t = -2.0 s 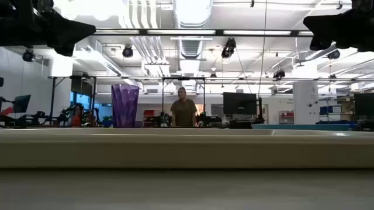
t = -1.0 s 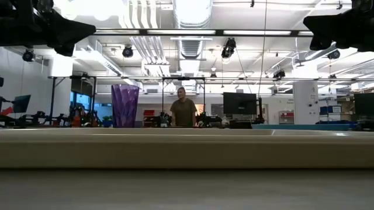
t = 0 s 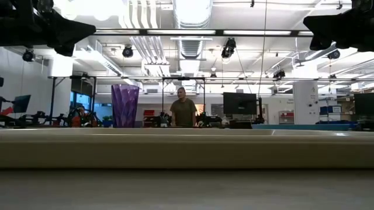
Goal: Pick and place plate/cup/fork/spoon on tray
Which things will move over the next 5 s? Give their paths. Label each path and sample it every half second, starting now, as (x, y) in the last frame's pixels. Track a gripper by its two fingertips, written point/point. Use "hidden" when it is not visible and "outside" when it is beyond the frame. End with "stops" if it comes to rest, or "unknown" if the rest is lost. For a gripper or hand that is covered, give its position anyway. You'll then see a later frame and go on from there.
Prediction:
robot's left gripper: (94, 31)/(94, 31) (94, 31)/(94, 31) (94, 31)/(94, 31) (94, 31)/(94, 31) (88, 4)/(88, 4) outside outside outside outside outside (80, 0)/(80, 0)
robot's right gripper: (289, 46)/(289, 46) (289, 33)/(289, 33) (284, 38)/(284, 38) (275, 29)/(275, 29) (252, 15)/(252, 15) (218, 29)/(218, 29) (179, 43)/(179, 43) (152, 59)/(152, 59) (135, 64)/(135, 64) (128, 69)/(128, 69) (123, 80)/(125, 80)

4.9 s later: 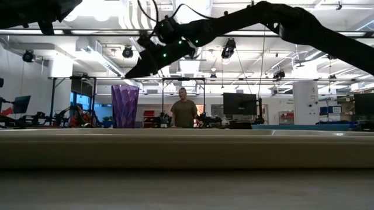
purple faceted cup: (125, 108) (125, 108) (125, 108) (125, 108) (125, 108) (125, 108) (126, 108) (131, 104) (139, 87) (146, 70) (169, 64)
robot's right gripper: (124, 77)/(126, 77) (124, 87)/(126, 85) (126, 86)/(127, 85) (126, 82)/(127, 81) (125, 72)/(128, 71) (126, 84)/(128, 81) (128, 89)/(130, 86) (129, 90)/(129, 89) (129, 88)/(129, 88) (141, 53)/(141, 53) (165, 32)/(165, 32)

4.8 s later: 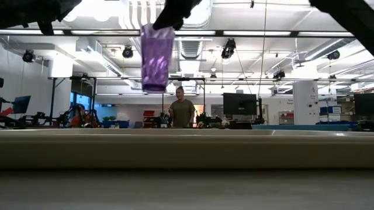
purple faceted cup: (156, 58) (189, 74) (222, 89) (248, 101) stops
robot's right gripper: (156, 32)/(156, 32) (179, 44)/(179, 44) (221, 61)/(221, 61) (231, 76)/(231, 76) (225, 61)/(228, 64) (222, 27)/(225, 34) (232, 29)/(238, 35) (270, 71)/(277, 72) (281, 110)/(288, 111) (278, 122)/(285, 124) (277, 125)/(284, 127)

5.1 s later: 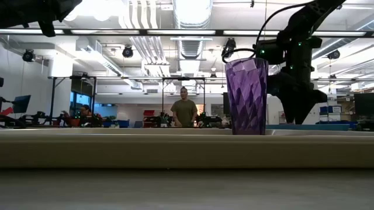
blue plate: (302, 129) (305, 129) (308, 128) (300, 120) (271, 99) (230, 71) (183, 53) (151, 64) (121, 77) (121, 108) (122, 124)
robot's right gripper: (278, 128)/(285, 130) (277, 133)/(281, 134) (278, 134)/(278, 134) (266, 117)/(266, 117) (242, 84)/(242, 84) (213, 44)/(213, 44) (172, 20)/(172, 20) (157, 5)/(157, 5) (145, 49)/(145, 49) (138, 94)/(138, 94) (140, 85)/(139, 88)

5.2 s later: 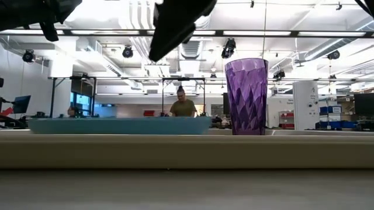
robot's left gripper: (80, 0)/(80, 0) outside outside (106, 67)/(106, 67) (59, 108)/(59, 108) (58, 124)/(58, 124) (45, 133)/(55, 135) (46, 137)/(56, 138) (57, 135)/(58, 135) (76, 115)/(77, 115) (72, 113)/(72, 113)
robot's right gripper: (159, 62)/(156, 68) (206, 20)/(203, 25) (251, 3)/(247, 7) outside outside outside/(302, 3) (310, 1)/(304, 4) (311, 4)/(305, 7) (311, 4)/(305, 8) (311, 5)/(305, 8) (312, 8)/(306, 11)

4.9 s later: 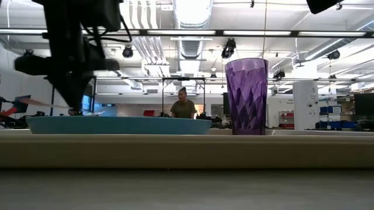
blue plate: (119, 128) (122, 128) (132, 128) (143, 128) stops
fork with pink handle: (60, 107) (56, 115) (53, 120) (44, 127) hidden hidden hidden hidden hidden hidden hidden
robot's left gripper: (78, 110)/(78, 110) (76, 119)/(76, 119) (86, 121)/(86, 121) (68, 128)/(68, 128) (67, 136)/(71, 136) (69, 120)/(75, 119) (105, 62)/(108, 59) (128, 20)/(130, 19) (124, 27)/(125, 27) (111, 27)/(113, 28) (105, 28)/(107, 28)
robot's right gripper: (311, 7)/(305, 10) (312, 9)/(306, 12) (312, 8)/(306, 12) (312, 8)/(306, 12) (312, 8)/(306, 12) (312, 8)/(306, 12) (311, 33)/(307, 37) (335, 84)/(337, 88) (333, 103)/(338, 105) (327, 112)/(340, 114) (326, 128)/(345, 129)

